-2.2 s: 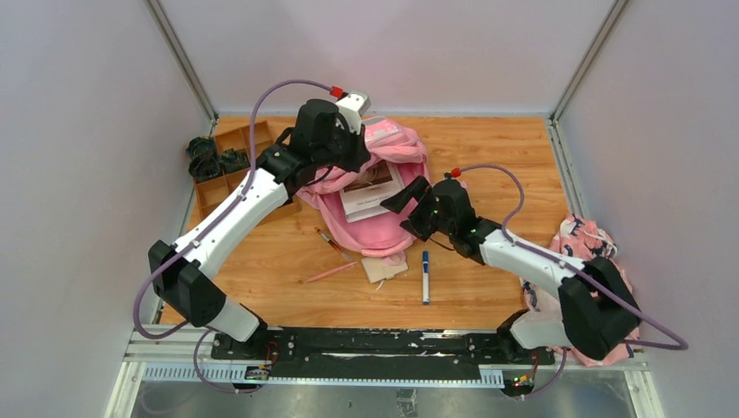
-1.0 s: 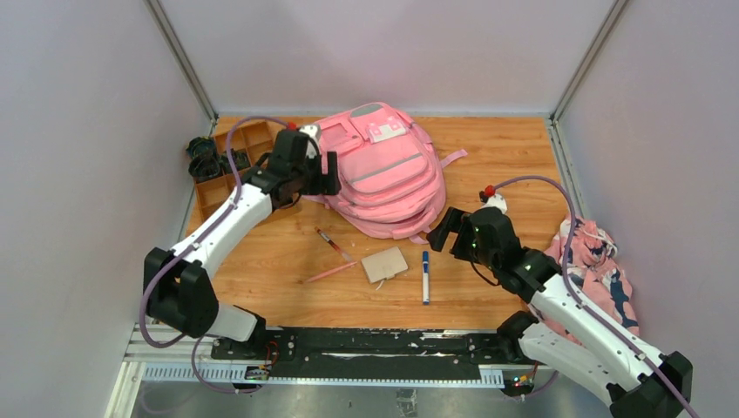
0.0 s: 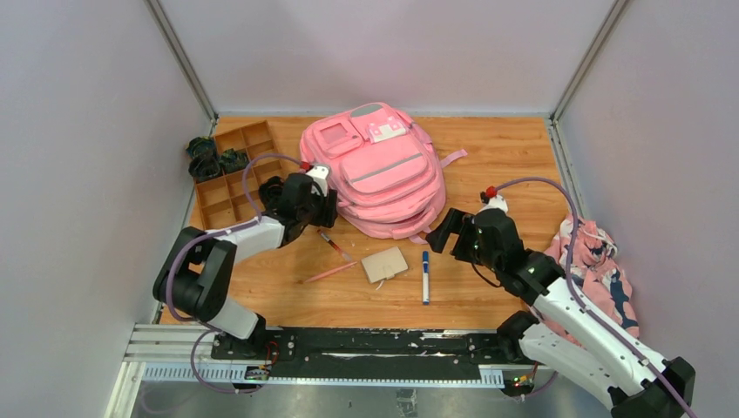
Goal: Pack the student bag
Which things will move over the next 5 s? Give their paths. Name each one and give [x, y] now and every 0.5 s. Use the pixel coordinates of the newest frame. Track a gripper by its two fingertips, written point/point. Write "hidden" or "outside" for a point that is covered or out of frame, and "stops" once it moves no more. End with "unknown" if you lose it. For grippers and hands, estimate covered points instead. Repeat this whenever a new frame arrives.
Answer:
pink backpack: [375, 170] [375, 170] [374, 169] [372, 166] [372, 167] [372, 167] [385, 170] [401, 171] stops
robot's left gripper: [320, 209]/[337, 213] [328, 201]/[337, 203] [322, 191]/[322, 191] [305, 169]/[318, 170] [327, 170]/[344, 171] [346, 199]/[363, 201] [337, 194]/[355, 196] [338, 181]/[357, 185] [372, 199]/[391, 212] stops
robot's right gripper: [428, 236]/[456, 243] [431, 235]/[459, 243] [443, 231]/[471, 242] [438, 209]/[465, 222] [433, 166]/[448, 179] [429, 178]/[429, 178] [431, 208]/[431, 208] [453, 199]/[464, 208] [461, 201]/[463, 204] [455, 192]/[459, 197] [452, 192]/[453, 194]

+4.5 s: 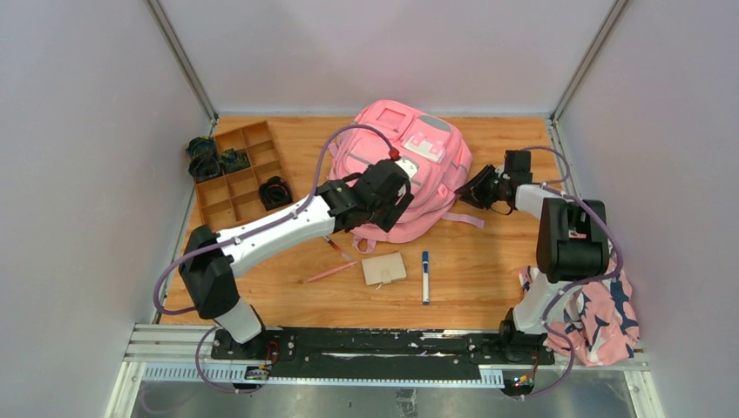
robot's left gripper: [368, 199]/[390, 215] [373, 198]/[394, 217] [387, 194]/[407, 213] [390, 194]/[406, 210] [385, 192]/[401, 207] stops

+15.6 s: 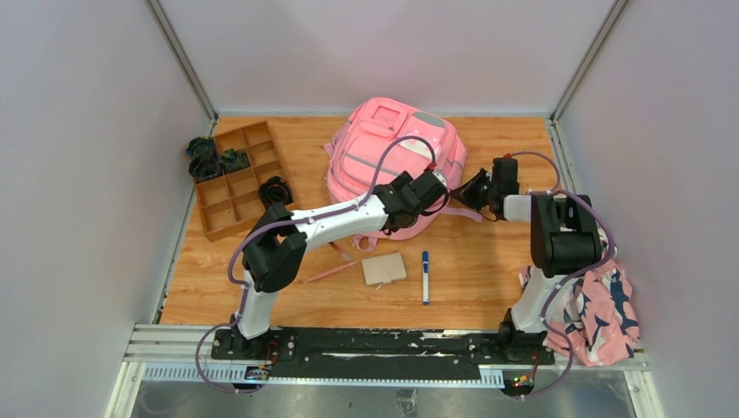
pink backpack: [397, 167] [397, 167] [397, 167] [397, 167] [398, 168] [398, 169] [399, 169] [403, 167] [413, 164] [423, 161] [427, 159]
robot's left gripper: [384, 194]/[397, 209] [384, 195]/[397, 209] [385, 195]/[398, 209] [387, 194]/[401, 208] [389, 187]/[406, 200] [368, 196]/[387, 207] [368, 198]/[386, 208] [370, 191]/[387, 199] [388, 179]/[405, 186] [368, 175]/[387, 182] [404, 223]/[426, 227]
robot's right gripper: [450, 194]/[450, 194] [449, 196]/[449, 196] [434, 208]/[434, 208] [458, 201]/[463, 207] [451, 188]/[460, 194] [445, 201]/[452, 205] [449, 207]/[449, 208] [455, 209]/[455, 209] [427, 222]/[427, 222] [450, 215]/[462, 220] [462, 215]/[473, 224]

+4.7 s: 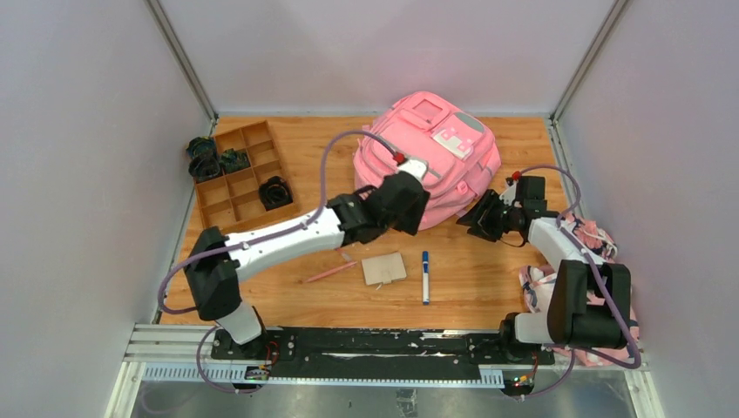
pink backpack: [427, 159] [427, 159] [427, 159] [427, 159] [428, 161] [428, 163] [427, 164] [433, 168] [434, 170] [436, 177] [439, 179]
blue and white marker: [425, 277] [425, 277] [425, 277] [425, 277] [425, 277] [425, 277] [425, 277] [425, 277] [425, 277] [445, 284] [476, 297]
robot's left gripper: [397, 207]/[417, 215] [418, 216]/[438, 217] [413, 214]/[431, 213] [417, 219]/[422, 219] [419, 226]/[419, 226] [424, 226]/[424, 226] [422, 226]/[422, 226] [397, 223]/[397, 223] [383, 221]/[383, 221] [420, 243]/[420, 243] [405, 237]/[405, 237]
robot's right gripper: [458, 221]/[467, 230] [467, 216]/[479, 226] [466, 220]/[478, 230] [465, 222]/[477, 232] [456, 220]/[467, 231] [445, 204]/[450, 221] [431, 207]/[431, 208] [454, 212]/[454, 212] [465, 198]/[479, 213] [431, 224]/[443, 241] [444, 229]/[444, 229]

